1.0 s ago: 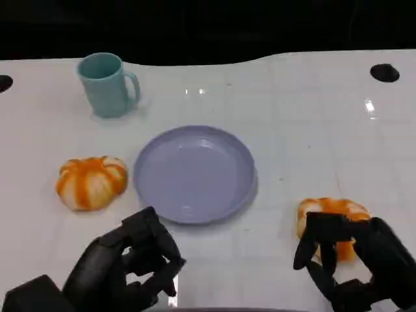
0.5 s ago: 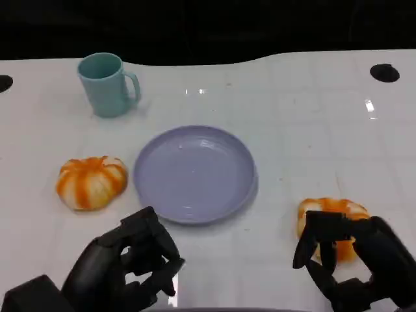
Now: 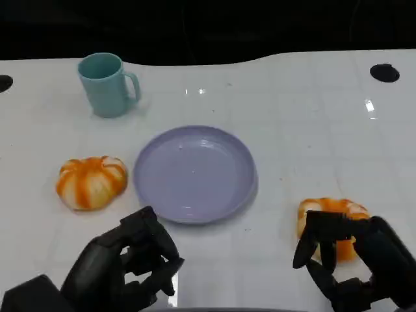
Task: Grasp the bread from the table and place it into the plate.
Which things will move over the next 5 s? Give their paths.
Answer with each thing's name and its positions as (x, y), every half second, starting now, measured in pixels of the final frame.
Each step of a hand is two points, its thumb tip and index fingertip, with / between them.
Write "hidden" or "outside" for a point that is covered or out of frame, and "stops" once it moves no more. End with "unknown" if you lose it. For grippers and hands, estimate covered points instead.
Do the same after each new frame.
orange striped bread roll: (334, 229) (334, 229) (334, 229) (334, 229) (333, 229) (331, 226) (324, 214) (321, 205) (305, 186) (278, 159) (242, 160)
hand on the left: (182, 261)/(177, 260) (184, 261)/(179, 261) (185, 262)/(180, 262) (187, 262)/(182, 262) (188, 263)/(183, 263) (189, 264)/(184, 264) (191, 265)/(186, 265) (192, 265)/(187, 265) (192, 265)/(187, 265) (193, 266)/(188, 266) (195, 268)/(189, 268)
hand on the right: (307, 262)/(296, 267) (320, 265)/(296, 238) (332, 268)/(296, 210) (340, 267)/(298, 195) (339, 261)/(304, 201) (335, 253)/(307, 205) (317, 235)/(298, 197) (307, 223)/(294, 190) (288, 206)/(279, 176) (261, 185)/(255, 158) (229, 182)/(222, 158)

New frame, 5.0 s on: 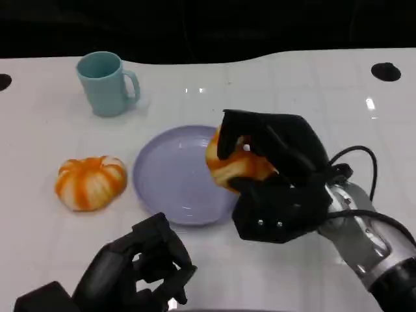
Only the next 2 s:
orange striped bread roll: (242, 160) (216, 176) (197, 192) stops
hand on the left: (195, 268)/(189, 268) (198, 272)/(193, 272) (200, 272)/(194, 272) (203, 270)/(198, 269) (203, 268)/(197, 267)
hand on the right: (229, 182)/(222, 158) (207, 192)/(196, 161) (198, 185)/(183, 127) (230, 206)/(211, 137) (275, 228)/(255, 191)

